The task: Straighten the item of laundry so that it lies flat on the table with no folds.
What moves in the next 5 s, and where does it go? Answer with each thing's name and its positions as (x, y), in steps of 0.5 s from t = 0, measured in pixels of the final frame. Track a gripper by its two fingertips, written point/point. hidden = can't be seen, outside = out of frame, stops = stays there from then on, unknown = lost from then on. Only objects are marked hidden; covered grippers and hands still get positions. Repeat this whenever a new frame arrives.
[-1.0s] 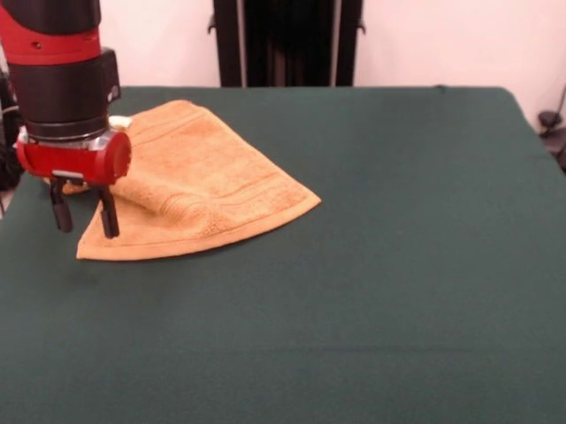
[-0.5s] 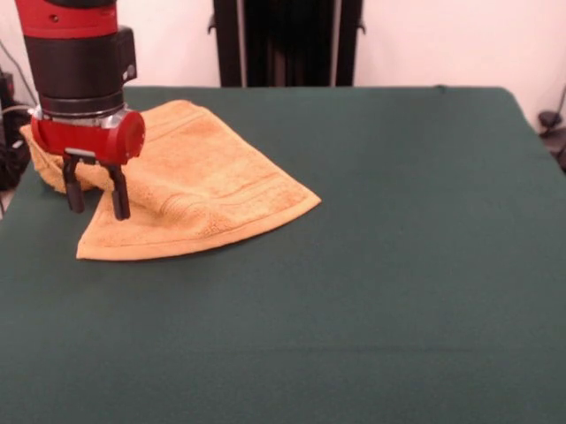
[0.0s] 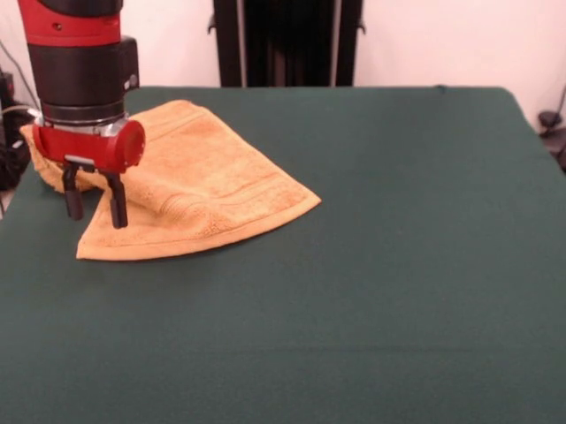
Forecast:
gripper: (119, 229)/(88, 222) (115, 239)/(84, 231) (121, 248)/(91, 241) (136, 260)/(108, 252) (135, 262)/(108, 253) (127, 261)/(112, 256) (121, 265)/(121, 265) (120, 265)/(120, 265) (145, 273)/(118, 263) (149, 262)/(124, 251) (158, 237)/(133, 226)

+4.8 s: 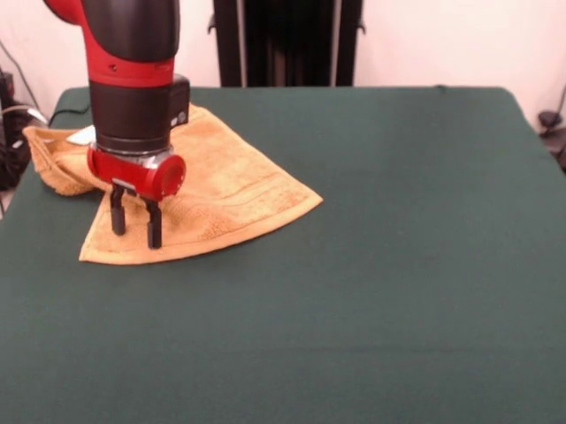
gripper: (155, 247)/(129, 236) (161, 226)/(137, 215) (151, 219)/(129, 209) (146, 221)/(124, 211) (146, 222)/(124, 212) (145, 223)/(123, 214) (141, 223)/(122, 215) (122, 218)/(122, 218) stops

